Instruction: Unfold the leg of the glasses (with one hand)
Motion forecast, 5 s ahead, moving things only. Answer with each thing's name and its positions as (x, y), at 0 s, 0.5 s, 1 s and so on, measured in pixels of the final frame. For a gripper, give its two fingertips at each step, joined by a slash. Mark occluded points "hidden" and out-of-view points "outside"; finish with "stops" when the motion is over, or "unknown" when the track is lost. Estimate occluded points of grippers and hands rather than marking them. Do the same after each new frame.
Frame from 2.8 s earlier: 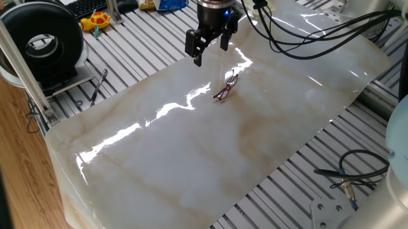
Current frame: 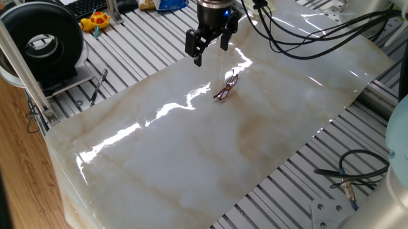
gripper: (198, 63)/(222, 50) (198, 63)/(222, 50) (198, 63)/(222, 50) (198, 63)/(222, 50) (198, 63)/(222, 50) (209, 54)/(210, 53) (208, 51)/(209, 50) (208, 50)/(209, 49) (208, 50)/(209, 49) (207, 49)/(208, 48) (205, 50)/(206, 48)

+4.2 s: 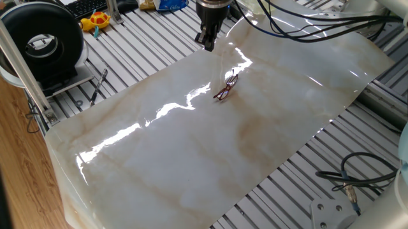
gripper: (208, 50)/(209, 49) (207, 49)/(208, 48) (201, 50)/(203, 48) (196, 53)/(197, 49) (199, 60)/(200, 57) (201, 66)/(204, 57) (209, 68)/(210, 60) (214, 71)/(213, 63) (226, 74)/(224, 64) (230, 73)/(226, 64) (230, 73)/(224, 64)

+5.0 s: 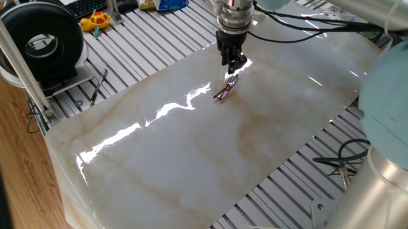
gripper: (230, 73)/(224, 64) (228, 74)/(221, 66) (230, 79)/(221, 70) (234, 81)/(224, 72) (235, 80)/(226, 71) (237, 77)/(228, 69) (240, 76)/(230, 68) (239, 78)/(230, 69) (237, 78)/(228, 70) (235, 79)/(226, 71) (232, 80)/(224, 72)

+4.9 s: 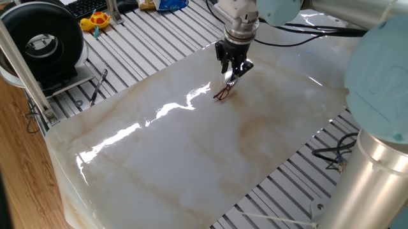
gripper: (233, 80)/(224, 72) (230, 81)/(221, 73) (231, 81)/(223, 74) (233, 82)/(225, 74) (235, 82)/(226, 74) (236, 82)/(228, 75) (236, 82)/(228, 75) (235, 83)/(228, 77) stops

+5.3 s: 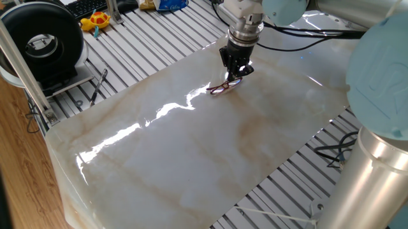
red-framed glasses: (224, 85) (225, 85) (227, 84) (229, 83) (229, 82) (229, 81) (229, 80) (230, 79) stops
gripper: (231, 80)/(230, 79) (231, 79)/(231, 78) (233, 77)/(233, 77) (235, 75)/(234, 75) (236, 73)/(235, 73) (235, 71)/(235, 71) (236, 69)/(236, 69) (238, 67)/(237, 66) (238, 65)/(237, 65) (238, 64)/(238, 63) (239, 62)/(239, 62)

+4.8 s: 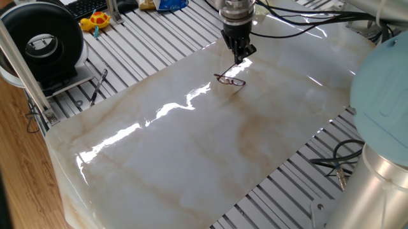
red-framed glasses: (230, 77) (231, 76) (231, 76) (231, 76) (229, 77) (225, 82) (218, 81) stops
gripper: (238, 63)/(238, 62) (241, 60)/(241, 60) (242, 59)/(241, 59) (240, 59)/(240, 59) (238, 61)/(237, 61) (238, 65)/(233, 60) (240, 66)/(232, 58) (240, 65)/(233, 57) (239, 67)/(232, 59) (234, 71)/(228, 63) (230, 70)/(225, 62)

